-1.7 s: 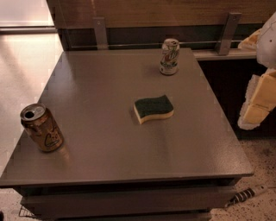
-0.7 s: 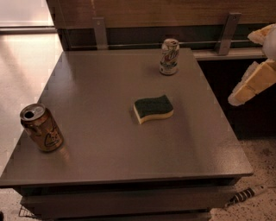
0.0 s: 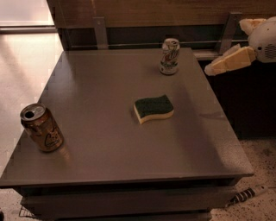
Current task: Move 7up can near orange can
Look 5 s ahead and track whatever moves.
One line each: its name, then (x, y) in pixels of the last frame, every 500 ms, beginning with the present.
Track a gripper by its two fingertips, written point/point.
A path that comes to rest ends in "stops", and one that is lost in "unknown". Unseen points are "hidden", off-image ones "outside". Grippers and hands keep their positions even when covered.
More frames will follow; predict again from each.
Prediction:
7up can: (170, 57) (170, 57) (170, 57) (170, 57) (170, 57) (170, 57) (169, 57) (168, 56) (166, 57) (167, 54) (169, 51)
robot gripper: (206, 71)/(241, 22) (196, 60)/(234, 16) (186, 54)/(222, 17) (176, 54)/(208, 22) (168, 58)/(197, 30) (161, 61)/(186, 38) (159, 58)/(174, 43) (159, 55)/(166, 45) (157, 56)/(164, 45) (158, 54)/(165, 42) (158, 52)/(166, 39)

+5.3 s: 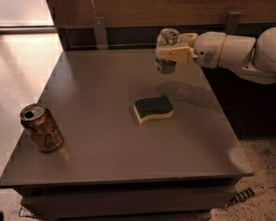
7up can: (167, 51) (152, 60) (134, 79) (130, 81) (119, 88) (108, 102) (97, 116) (94, 118) (91, 120) (92, 118) (93, 117)
robot gripper: (157, 52)/(165, 38) (141, 64)/(149, 45) (122, 84)/(129, 63) (107, 95)/(113, 73) (107, 95)/(113, 73) (95, 108)/(102, 86) (84, 123)/(90, 101) (81, 125)/(86, 103) (77, 128)/(83, 105) (78, 137)/(91, 96) (78, 146)/(99, 86)

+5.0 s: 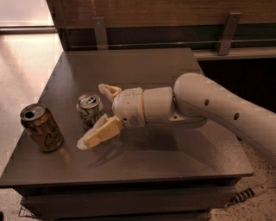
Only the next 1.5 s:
robot gripper: (78, 146)/(99, 86) (83, 141)/(105, 81) (110, 110)/(132, 54) (131, 86)/(154, 33)

